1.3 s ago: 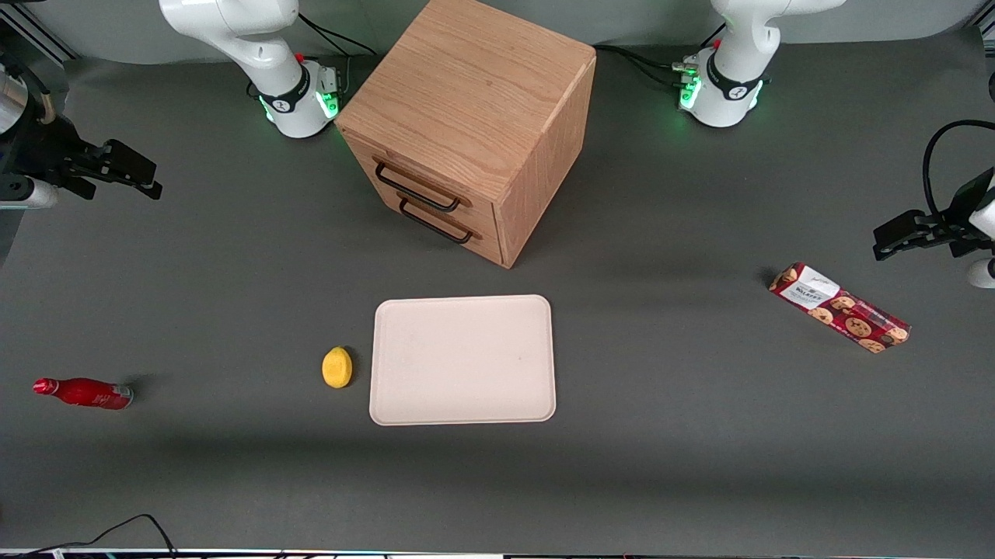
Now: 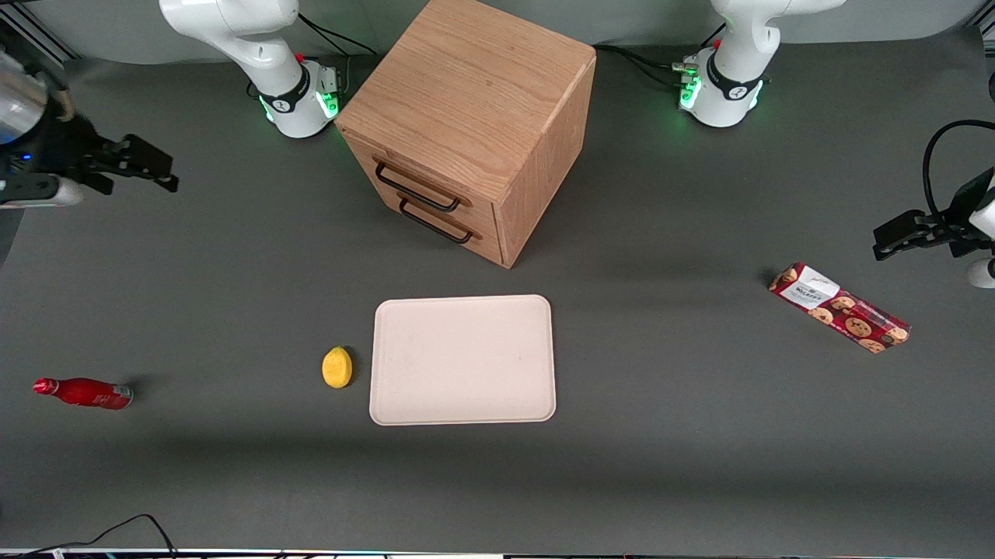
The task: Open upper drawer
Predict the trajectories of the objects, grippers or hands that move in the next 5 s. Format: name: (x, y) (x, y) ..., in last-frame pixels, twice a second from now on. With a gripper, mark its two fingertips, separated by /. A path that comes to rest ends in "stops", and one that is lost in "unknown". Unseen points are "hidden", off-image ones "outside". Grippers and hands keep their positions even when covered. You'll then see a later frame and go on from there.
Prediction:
upper wooden drawer with black handle: (460, 127) (460, 127) (460, 127) (460, 127) (460, 127) (460, 127) (460, 127) (460, 127) (452, 139) (440, 158) (422, 183)
gripper: (115, 190)/(174, 187) (218, 171)/(280, 154) (263, 167)/(319, 145) (322, 176)/(359, 131) (357, 204)/(384, 155) (369, 219)/(395, 174) (388, 228)/(414, 187) (397, 230)/(422, 189) (398, 234)/(422, 195) (387, 258)/(414, 218) (362, 299)/(391, 259)

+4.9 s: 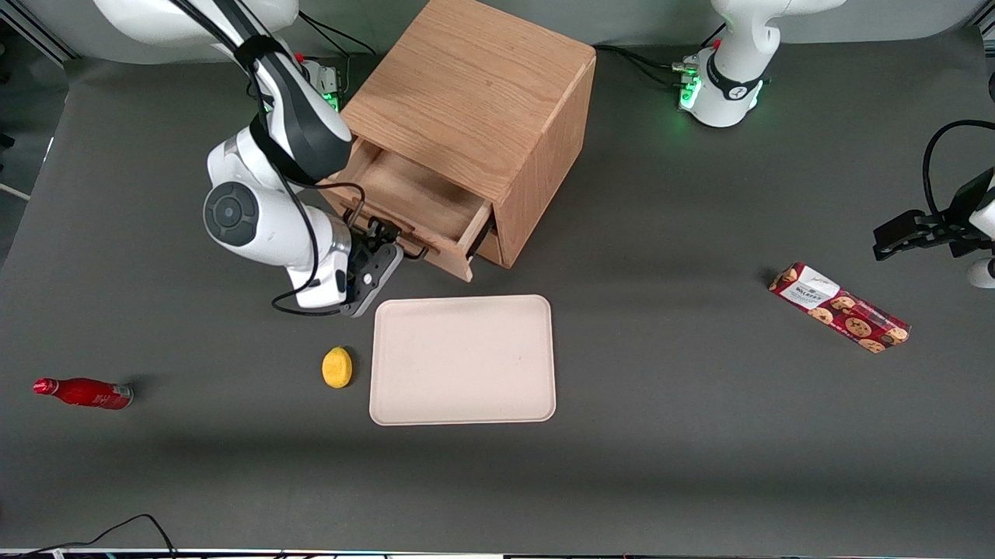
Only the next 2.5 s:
upper wooden drawer with black handle: (431, 171) (402, 212) (386, 235) stops
gripper: (371, 287)/(399, 248) (330, 329)/(359, 288) (303, 360)/(332, 318) (277, 361)/(308, 316) (186, 281)/(235, 241) (135, 172)/(191, 157)

